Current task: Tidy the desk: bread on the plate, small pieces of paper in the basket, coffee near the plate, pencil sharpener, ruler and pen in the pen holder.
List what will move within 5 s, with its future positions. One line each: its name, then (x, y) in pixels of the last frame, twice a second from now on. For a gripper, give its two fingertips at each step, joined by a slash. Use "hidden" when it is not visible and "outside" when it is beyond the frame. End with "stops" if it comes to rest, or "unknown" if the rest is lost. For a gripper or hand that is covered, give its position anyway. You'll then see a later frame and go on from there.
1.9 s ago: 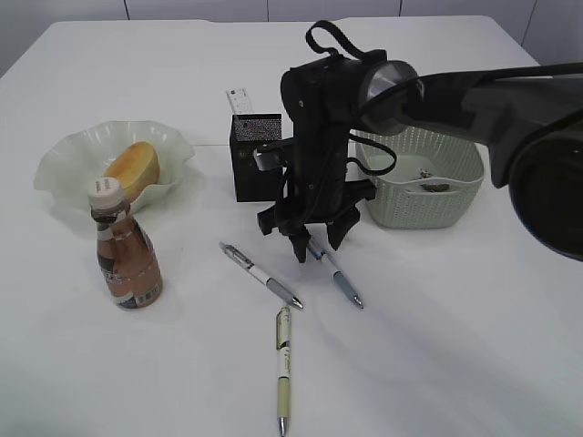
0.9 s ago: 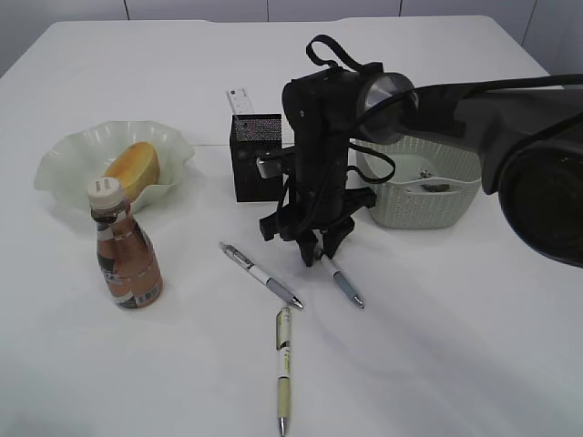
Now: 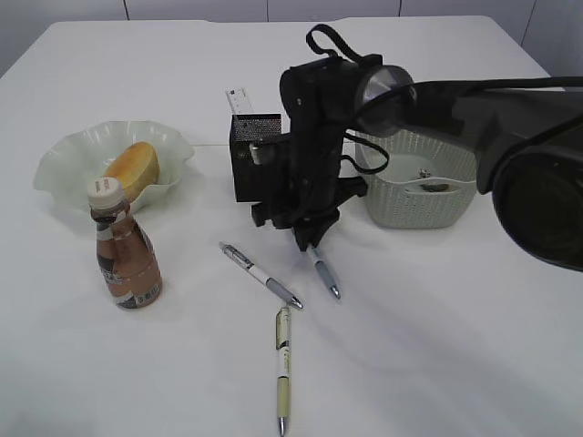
white pen with blue grip: (319, 263) (296, 172) (290, 110) (266, 82) (261, 79) (260, 89) (245, 134) (245, 134) (245, 134) (245, 134) hidden
robot's right gripper: (305, 243)/(311, 241) (288, 149)/(294, 148) (276, 71)/(282, 71) (258, 52)/(264, 53) (257, 54)/(262, 55) (256, 54)/(264, 55) (254, 55)/(266, 56) (270, 112)/(284, 111) (272, 94)/(289, 94) (274, 155)/(291, 151) (271, 249)/(289, 238)

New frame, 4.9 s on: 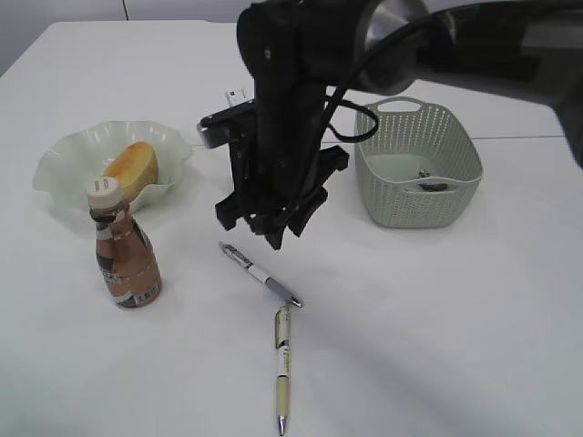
white pen with grey grip: (261, 275) (261, 275) (261, 275) (261, 275) (261, 275) (261, 276) (270, 259) (305, 179) (303, 140) (301, 101) (307, 74)
robot's right gripper: (275, 238)/(292, 228) (252, 259)/(276, 241) (232, 253)/(256, 237) (233, 261)/(256, 245) (238, 276)/(261, 260) (242, 276)/(255, 267) (254, 249)/(260, 246) (294, 173)/(301, 171) (336, 181)/(343, 178) (304, 103)/(311, 100) (300, 73)/(307, 71)

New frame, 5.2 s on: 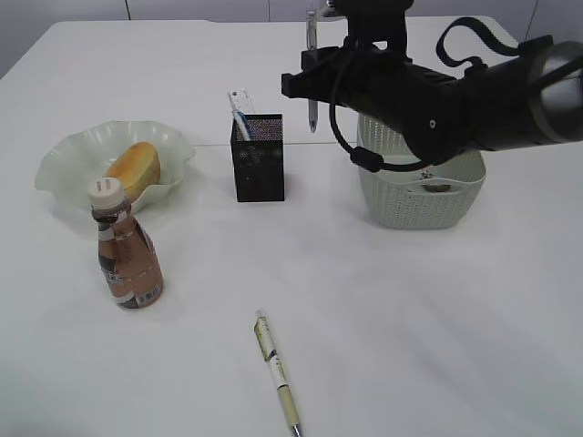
white pen with grey grip: (312, 66) (287, 52) (276, 72) (273, 83) (261, 112) (253, 133) stops
robot's right gripper: (310, 59)/(317, 58) (286, 44)/(292, 43) (274, 65)/(280, 64) (270, 78)/(277, 77) (266, 80)/(278, 77) (282, 93)/(296, 90) (318, 39)/(334, 35) (321, 64)/(335, 57) (334, 83)/(348, 76) (361, 129)/(375, 121) (352, 205)/(375, 200)

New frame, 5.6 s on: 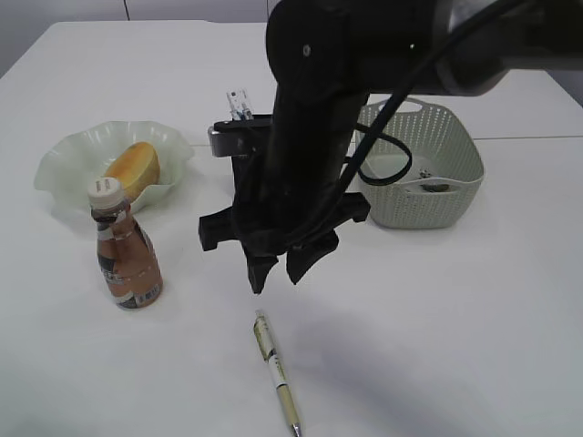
white pen with beige grip: (277, 373) (277, 373) (277, 373) (277, 373) (277, 373) (278, 373) (279, 373) (281, 372) (280, 359) (313, 215) (330, 104)
robot's right gripper: (258, 280)/(289, 273) (241, 342)/(273, 333) (242, 354)/(276, 345) (250, 358)/(283, 347) (250, 358)/(282, 347) (252, 355)/(283, 344) (255, 360)/(286, 348) (266, 358)/(277, 354) (266, 346)/(275, 342) (296, 176)/(305, 175) (318, 69)/(326, 69)

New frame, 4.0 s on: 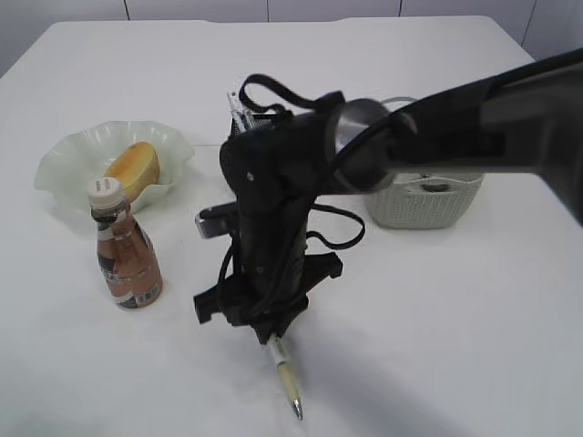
white pen with beige grip: (280, 358) (316, 203) (328, 102) (307, 82) (288, 68) (280, 71) (275, 81) (269, 104) (267, 131) stops
robot's right gripper: (265, 338)/(274, 334) (304, 161)/(312, 160) (315, 67)/(324, 67) (298, 69)/(305, 69) (286, 56)/(292, 57) (279, 52)/(286, 53) (276, 68)/(282, 69) (266, 78)/(275, 77) (264, 80)/(276, 80) (288, 79)/(300, 77) (313, 106)/(326, 103)

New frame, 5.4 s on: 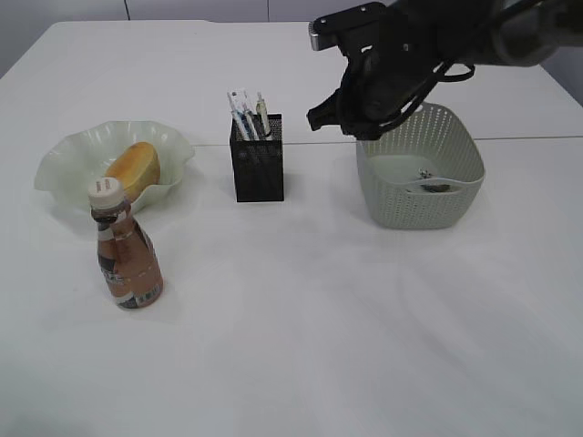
robot's right gripper: (345, 127)/(359, 122) (343, 171)/(357, 167) (406, 164)/(421, 162) (456, 133)/(473, 132) (504, 143)/(524, 141) (572, 157)/outside outside outside stops

